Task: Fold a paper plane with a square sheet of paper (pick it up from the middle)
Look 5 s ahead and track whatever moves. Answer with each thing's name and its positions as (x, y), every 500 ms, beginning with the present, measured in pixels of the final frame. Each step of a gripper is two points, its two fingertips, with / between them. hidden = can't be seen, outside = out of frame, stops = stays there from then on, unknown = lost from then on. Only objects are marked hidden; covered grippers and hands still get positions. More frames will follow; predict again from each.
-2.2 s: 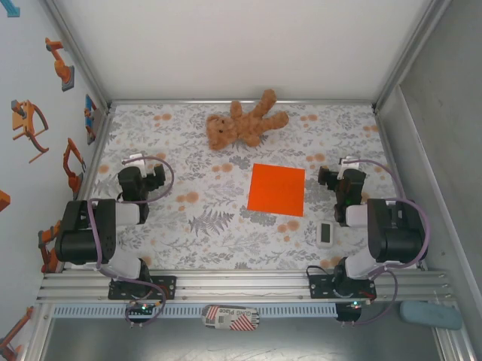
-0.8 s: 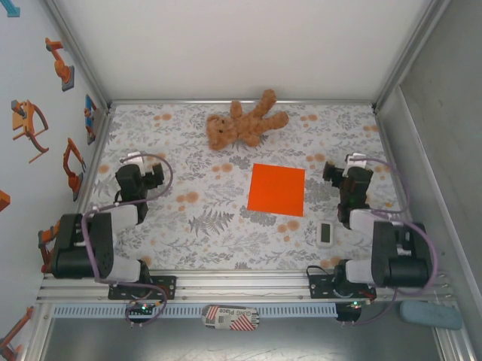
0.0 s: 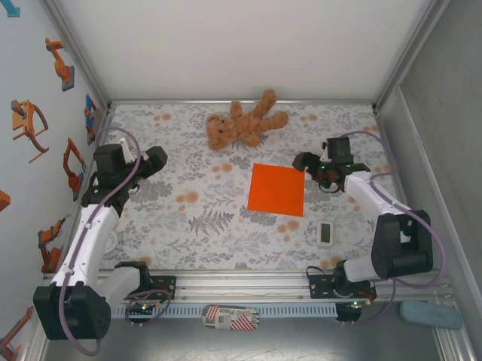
orange square paper: (276, 190) (276, 190) (258, 194) (246, 200) (237, 206) (233, 205) (230, 203) (228, 201) (225, 199) (223, 193) (222, 170)
robot's left gripper: (140, 164)/(161, 153) (153, 170)/(173, 160) (163, 175)/(182, 165) (189, 197)/(207, 186) (206, 198)/(225, 191) (213, 202)/(232, 194) (212, 202)/(232, 193) (209, 204)/(229, 194) (209, 204)/(227, 196) (214, 197)/(221, 194) (222, 166)/(227, 164)
robot's right gripper: (296, 164)/(313, 175) (279, 175)/(296, 186) (264, 179)/(281, 189) (241, 192)/(254, 197) (245, 193)/(258, 196) (246, 198)/(260, 201) (244, 197)/(258, 201) (237, 195)/(245, 199) (231, 195)/(236, 199) (239, 191)/(244, 195) (245, 160)/(255, 170)

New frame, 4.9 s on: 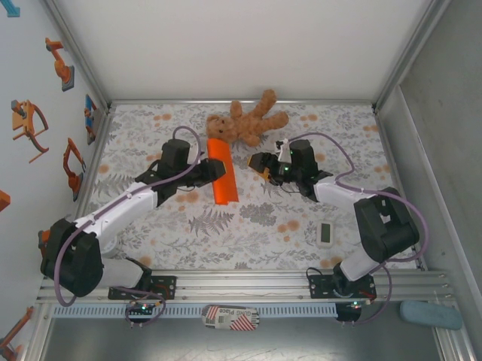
orange square paper: (222, 171) (223, 164) (224, 157) (232, 157) (243, 159) (247, 168) (242, 189) (243, 193) stops
robot's left gripper: (221, 171)/(226, 169) (223, 155)/(226, 152) (223, 156)/(225, 153) (220, 159)/(222, 156) (211, 167)/(222, 157) (187, 175)/(204, 164) (191, 187)/(207, 174) (213, 195)/(229, 187) (229, 196)/(240, 190) stops
robot's right gripper: (247, 162)/(256, 171) (240, 147)/(246, 156) (232, 147)/(236, 154) (234, 148)/(236, 152) (242, 156)/(242, 156) (262, 146)/(262, 146) (236, 175)/(236, 175) (241, 185)/(241, 185) (247, 187)/(247, 187) (248, 187)/(248, 187) (261, 181)/(267, 184)

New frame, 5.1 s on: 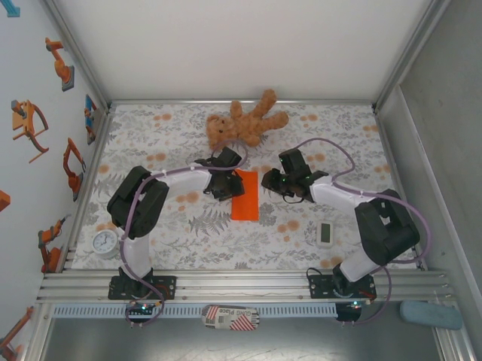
robot's left gripper: (232, 197)/(241, 195) (231, 198)/(241, 195) (231, 198)/(241, 196) (231, 198)/(241, 196) (231, 199)/(241, 197) (231, 199)/(241, 197) (231, 199)/(241, 197) (231, 199)/(242, 197) (232, 196)/(243, 194) (231, 177)/(239, 175) (245, 188)/(246, 188)
robot's right gripper: (264, 182)/(271, 185) (268, 185)/(279, 191) (266, 187)/(276, 192) (266, 186)/(275, 190) (264, 186)/(272, 190) (258, 189)/(261, 191) (253, 192)/(254, 192) stops

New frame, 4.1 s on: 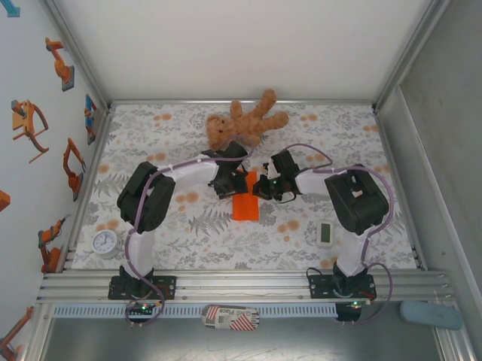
robot's left gripper: (231, 195)/(243, 193) (239, 178)/(244, 177) (245, 189)/(246, 189) (240, 193)/(241, 193) (222, 185)/(223, 185) (240, 191)/(241, 191) (216, 179)/(217, 179) (240, 183)/(240, 183) (226, 174)/(226, 174) (222, 171)/(223, 171) (234, 174)/(235, 173)

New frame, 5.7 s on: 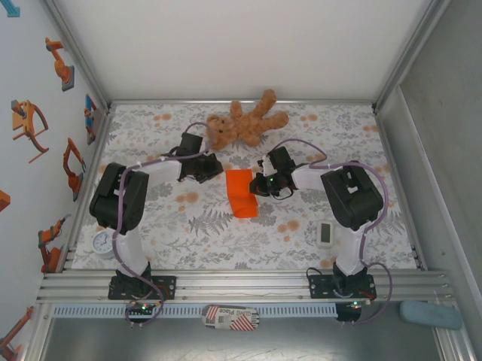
robot's left gripper: (222, 172)/(223, 171) (241, 193)/(242, 193) (235, 200)/(236, 200) (229, 198)/(230, 198) (242, 204)/(242, 203) (231, 215)/(232, 215) (234, 205)/(235, 204) (234, 217)/(234, 217) (227, 204)/(230, 203) (244, 187)/(248, 185) (239, 191)/(244, 189)
robot's right gripper: (251, 194)/(251, 194) (251, 194)/(251, 194) (251, 194)/(251, 194) (251, 194)/(251, 194) (251, 194)/(251, 194) (251, 194)/(251, 194) (251, 194)/(251, 194) (251, 194)/(251, 194) (259, 189)/(262, 190) (265, 194)/(278, 200) (264, 206)/(272, 212)

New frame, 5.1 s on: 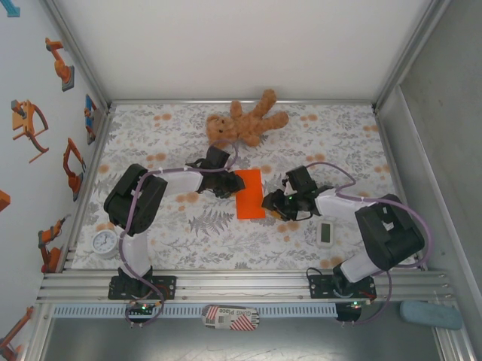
robot's right gripper: (262, 207)/(270, 213) (260, 211)/(266, 216) (259, 209)/(263, 213) (259, 208)/(261, 209) (261, 210)/(262, 210) (259, 207)/(260, 207) (246, 200)/(246, 200) (244, 194)/(244, 194) stops

